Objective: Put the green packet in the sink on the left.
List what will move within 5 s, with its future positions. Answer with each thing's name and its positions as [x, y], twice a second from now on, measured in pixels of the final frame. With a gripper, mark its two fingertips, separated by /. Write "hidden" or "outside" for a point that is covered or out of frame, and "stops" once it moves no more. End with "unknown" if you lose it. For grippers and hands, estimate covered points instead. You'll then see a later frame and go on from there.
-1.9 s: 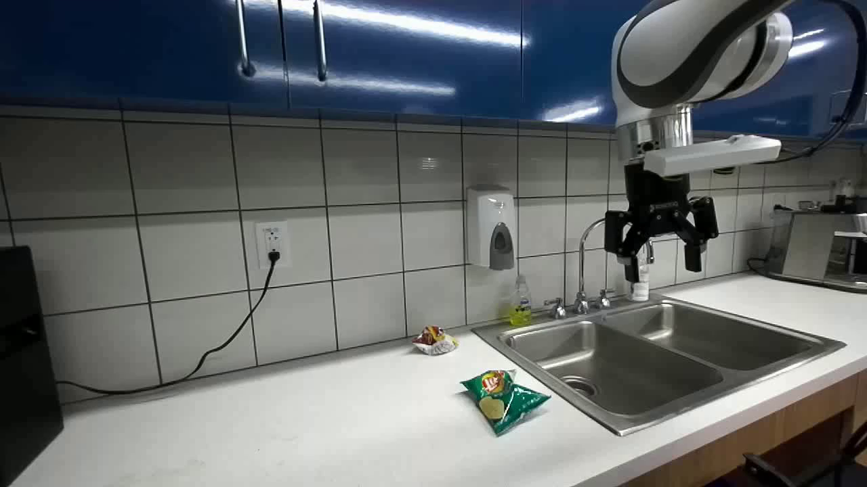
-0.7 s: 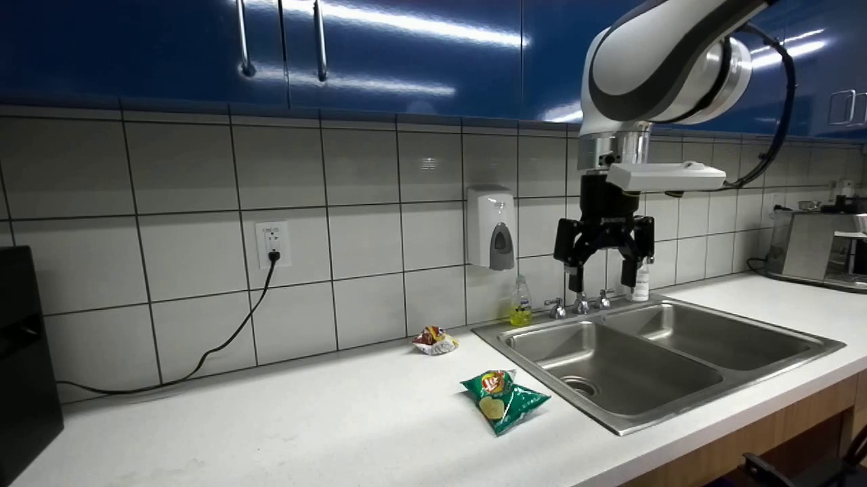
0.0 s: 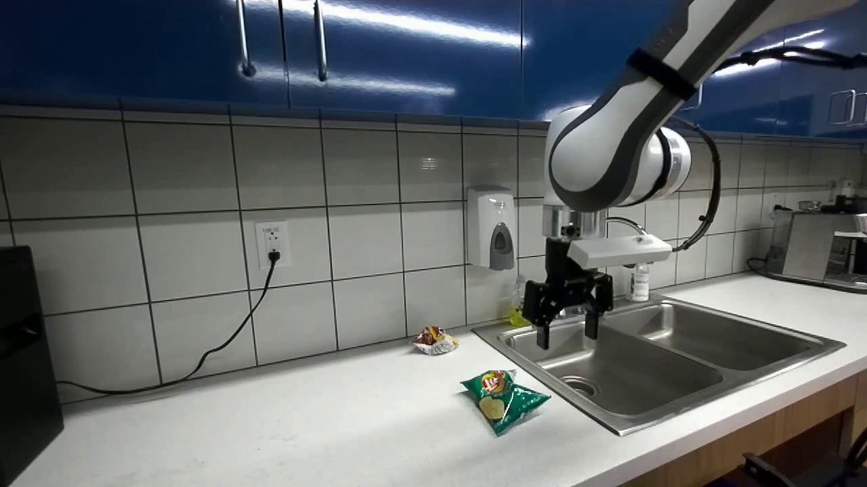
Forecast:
green chip packet: [503, 400] [503, 400] [503, 400] [503, 400] [503, 400] [503, 399] [504, 395] [501, 388] [497, 381] [494, 365] [508, 344]
gripper: [587, 336]/[545, 347] [568, 361]/[530, 375] [546, 364]/[511, 380] [529, 371]/[495, 387] [524, 378]/[490, 393] [521, 382]/[493, 394] [510, 385]/[501, 389] [501, 379]/[500, 380] [499, 376]/[498, 376] [495, 358]/[494, 358] [506, 336]/[505, 337]

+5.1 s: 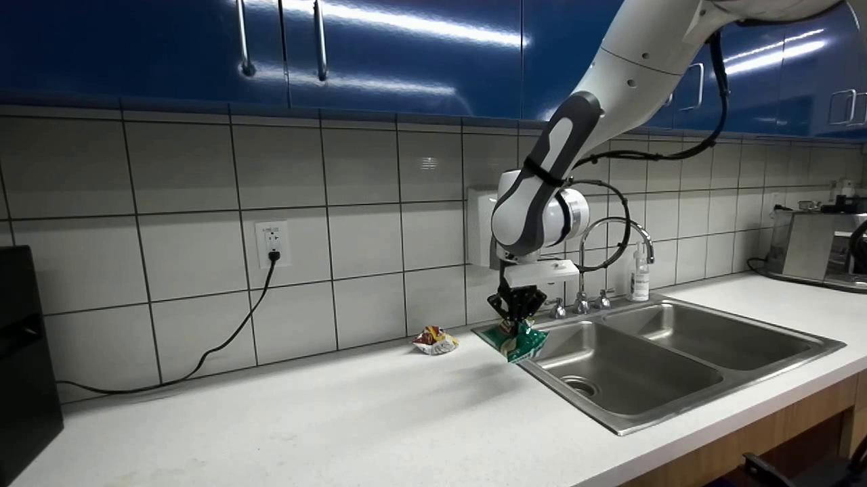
green chip packet: [513, 340] [563, 333] [588, 348] [611, 364] [631, 380] [632, 398] stops
gripper: [516, 334]/[515, 334] [561, 328]/[560, 328] [601, 324]/[600, 324] [619, 339]/[618, 339] [628, 374]/[627, 374] [631, 397]/[630, 397] [632, 397]/[628, 397] [637, 387]/[611, 388] [628, 365]/[594, 370] [633, 350]/[600, 358] [641, 340]/[609, 350]

